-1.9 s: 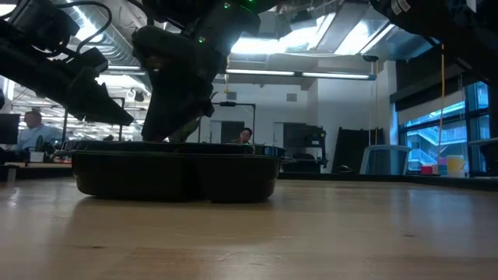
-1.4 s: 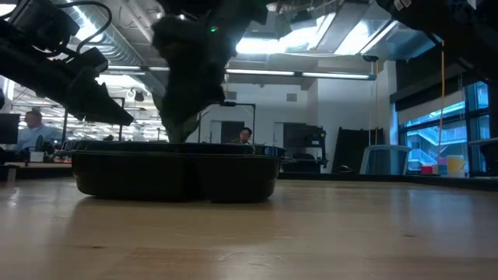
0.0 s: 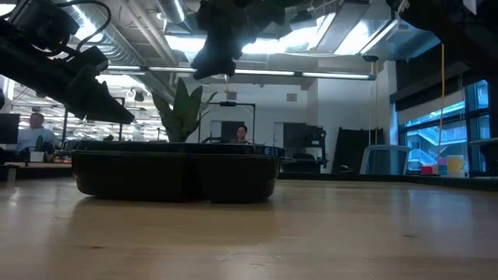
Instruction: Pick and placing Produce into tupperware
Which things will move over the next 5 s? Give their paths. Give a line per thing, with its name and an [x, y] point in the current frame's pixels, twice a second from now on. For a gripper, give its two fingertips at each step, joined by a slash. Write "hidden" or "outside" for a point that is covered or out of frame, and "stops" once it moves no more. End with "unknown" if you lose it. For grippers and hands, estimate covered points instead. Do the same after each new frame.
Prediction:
robot's left gripper: [131, 122]/[133, 120] [131, 122]/[133, 120] [135, 116]/[137, 113] [138, 110]/[141, 106] [138, 110]/[141, 106] [154, 75]/[155, 71] [185, 78]/[187, 74] [200, 85]/[202, 82] [200, 86]/[203, 82] [199, 102]/[199, 96] [188, 135]/[179, 133]
robot's right gripper: [192, 67]/[194, 77] [186, 87]/[189, 97] [273, 81]/[272, 90] [338, 78]/[336, 89] [358, 76]/[357, 87] [358, 76]/[358, 86] [358, 79]/[359, 88] [358, 82]/[359, 91] [358, 86]/[359, 95] stops

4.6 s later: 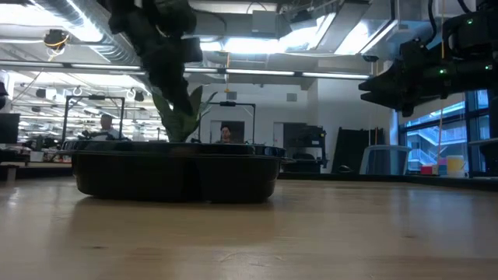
black plastic food container: [176, 173] [176, 173] [176, 173] [176, 173] [176, 173] [176, 173] [176, 173] [176, 173] [176, 173] [165, 173] [165, 173]
small red fruit: hidden hidden hidden hidden hidden hidden hidden [239, 117] [236, 138] hidden hidden
robot's left gripper: [193, 113]/[192, 108] [184, 145]/[175, 143] [180, 171]/[170, 171] [176, 177]/[167, 180] [169, 181]/[163, 183] [174, 179]/[170, 180] [216, 137]/[214, 135] [239, 114]/[232, 113] [238, 143]/[226, 144] [233, 169]/[219, 170] [238, 168]/[224, 169]
robot's right gripper: [358, 88]/[360, 97] [358, 88]/[360, 97] [358, 93]/[360, 102] [359, 97]/[361, 105] [359, 97]/[361, 105] [359, 97]/[361, 105] [359, 97]/[361, 105] [359, 96]/[361, 106] stops

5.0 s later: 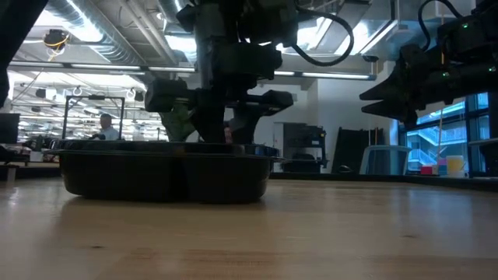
robot's left gripper: [238, 168]/[224, 169] [264, 141]/[241, 144] [276, 88]/[271, 75] [242, 61]/[247, 55] [189, 73]/[197, 70] [162, 79]/[169, 75] [146, 83]/[154, 77] [132, 86]/[139, 80] [120, 96]/[128, 91] [119, 98]/[127, 92] [118, 100]/[126, 95]
robot's right gripper: [359, 98]/[361, 109] [359, 98]/[361, 109] [359, 98]/[361, 109] [358, 97]/[361, 105] [358, 92]/[363, 99] [363, 92]/[370, 98] [363, 92]/[370, 98] [364, 95]/[370, 100] [364, 95]/[370, 100] [362, 90]/[367, 96] [374, 79]/[380, 85]

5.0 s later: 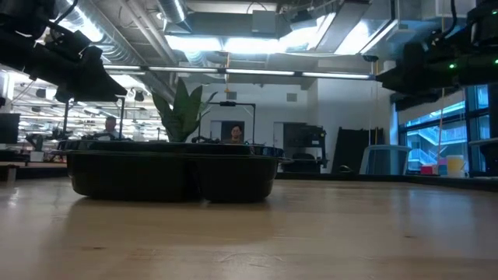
robot's left gripper: [118, 100]/[126, 95] [118, 100]/[126, 95] [118, 101]/[125, 97] [131, 96]/[136, 91] [139, 90]/[141, 83] stops
robot's right gripper: [374, 79]/[380, 85] [383, 84]/[388, 91] [382, 97]/[388, 103] [381, 90]/[386, 96] [381, 94]/[386, 100] [381, 96]/[387, 104] stops

